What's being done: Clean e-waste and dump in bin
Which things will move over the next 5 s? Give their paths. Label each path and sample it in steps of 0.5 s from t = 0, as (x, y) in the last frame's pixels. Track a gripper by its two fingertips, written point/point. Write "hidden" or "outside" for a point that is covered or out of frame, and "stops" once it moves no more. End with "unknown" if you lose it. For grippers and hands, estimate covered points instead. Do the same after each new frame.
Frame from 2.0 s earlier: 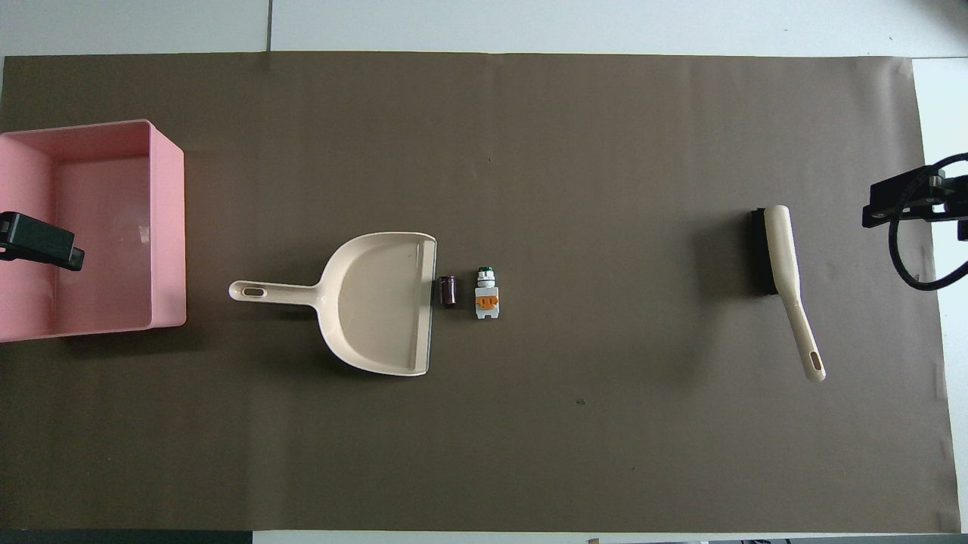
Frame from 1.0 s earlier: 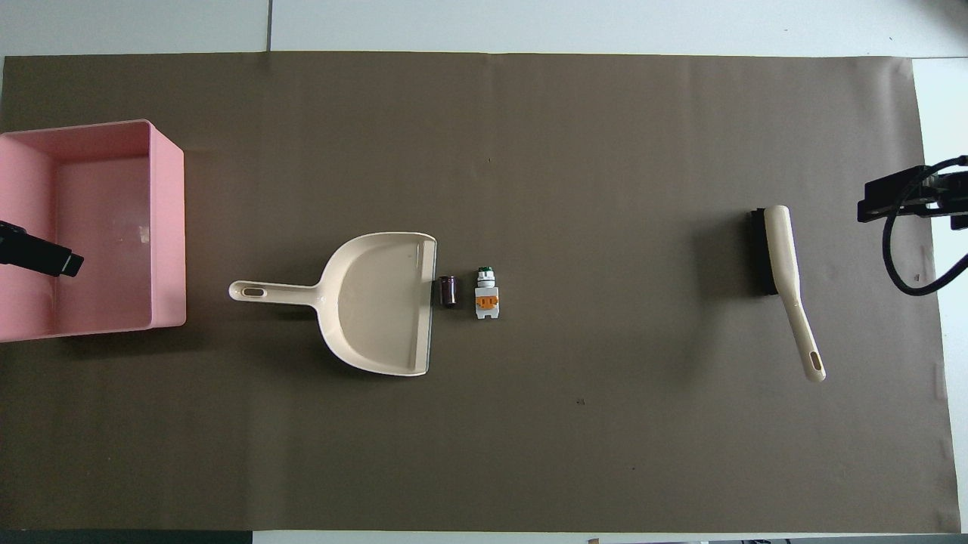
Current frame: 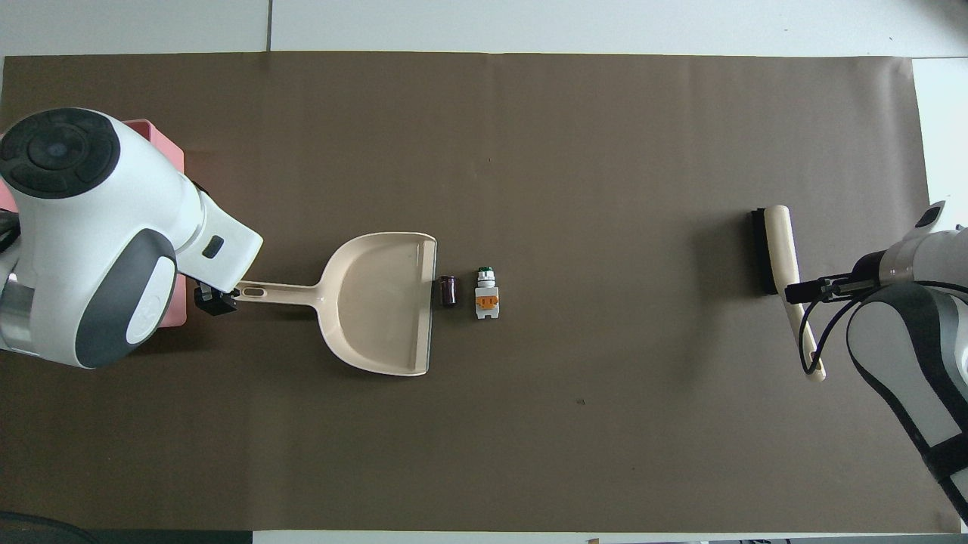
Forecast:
beige dustpan: (360, 301) (360, 301) (360, 301) (360, 300) (358, 299) (352, 293) (352, 289) (359, 290) (363, 290) (365, 285) (368, 277)
beige hand brush with black bristles: (785, 281) (785, 281) (784, 281) (773, 284) (737, 284) (668, 297) (592, 316) (524, 325) (440, 323) (410, 320) (494, 309)
white push-button switch with orange and green parts: (487, 295) (487, 295) (487, 295) (487, 295) (487, 295) (487, 295) (487, 295) (475, 294) (421, 292) (385, 285) (385, 275)
robot's left gripper: (221, 287)/(205, 226) (272, 309)/(265, 254) (287, 314)/(282, 263) (289, 313)/(285, 272) (288, 305)/(286, 286) (269, 286)/(271, 266) (274, 288)/(275, 268) (280, 294)/(280, 275) (286, 297)/(287, 278) (291, 291)/(292, 272) (292, 281)/(292, 262)
robot's right gripper: (849, 284)/(792, 291) (828, 304)/(778, 313) (817, 310)/(775, 317) (794, 315)/(779, 317) (778, 310)/(762, 311) (701, 327)/(684, 330) (616, 350)/(600, 352) (544, 365)/(528, 366) (446, 365)/(431, 365) (399, 359)/(383, 358) (487, 361)/(469, 359)

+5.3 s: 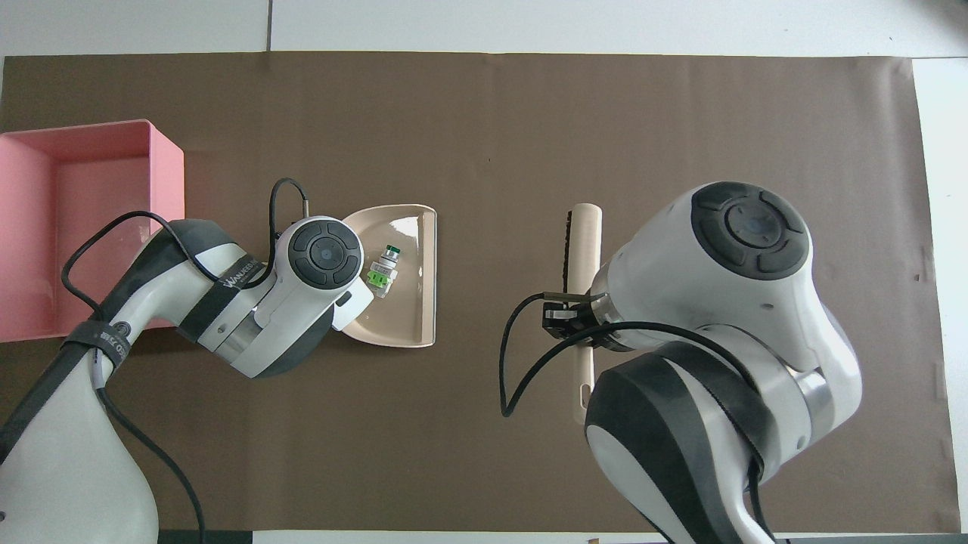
beige dustpan: (368, 274) (318, 257) (241, 232) (110, 205) (27, 196) (12, 199) (17, 207) (5, 217) (12, 221) (82, 232) (217, 262)
beige hand brush with black bristles: (582, 296) (723, 276) (795, 274) (792, 282) (783, 286) stops
dark cylindrical capacitor: hidden (304, 253) (224, 230) (98, 212) (30, 209) hidden (110, 240) (148, 308) stops
white push-button switch with orange and green parts: (383, 270) (337, 255) (262, 231) (131, 205) (34, 196) (55, 204) (139, 212) (150, 206) (150, 206) (150, 206) hidden
robot's left gripper: (289, 278)/(290, 259) (248, 264)/(249, 244) (151, 235)/(154, 213) outside outside outside outside outside outside outside (125, 278)/(125, 255)
robot's right gripper: (595, 338)/(576, 336) (778, 305)/(759, 304) (813, 309)/(795, 309) (808, 315)/(792, 316) (797, 319)/(782, 320) (815, 308)/(773, 312) (874, 250)/(809, 255) (956, 243)/(873, 231) (966, 248)/(879, 233) (948, 246)/(860, 234) (953, 239)/(863, 233)

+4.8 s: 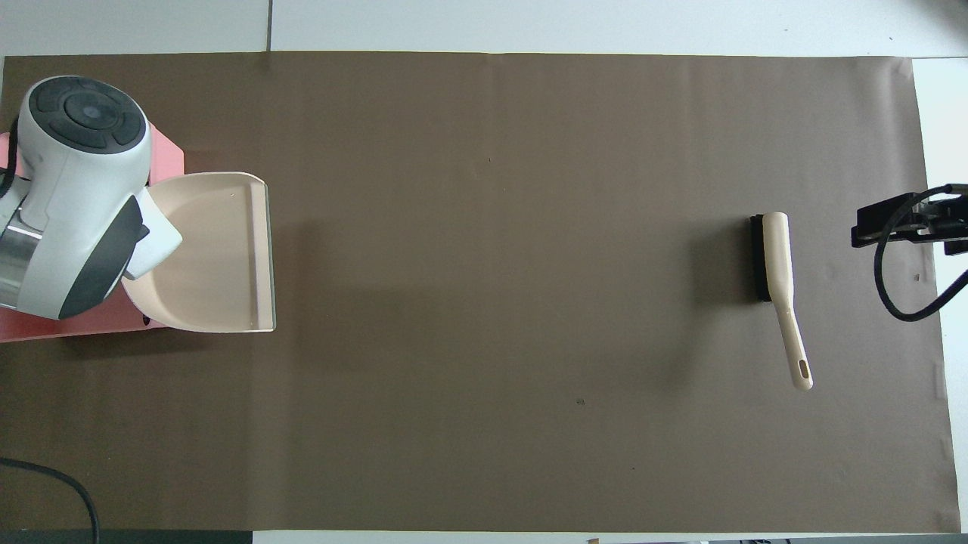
beige dustpan: (181, 252) (299, 283) (345, 305) (368, 316) stops
robot's left gripper: (71, 265)/(72, 241) (215, 292)/(215, 271) (274, 309)/(276, 289) (293, 315)/(295, 294) (239, 319)/(225, 271) (167, 306)/(116, 269) (126, 267)/(59, 251) (77, 253)/(3, 248) (80, 245)/(2, 248) (89, 248)/(7, 250) (87, 257)/(4, 259)
robot's right gripper: (949, 242)/(860, 236) (966, 239)/(878, 230) outside/(887, 229) (966, 239)/(876, 231) (966, 239)/(876, 231) outside/(879, 235) outside/(879, 232) (963, 237)/(872, 224) stops

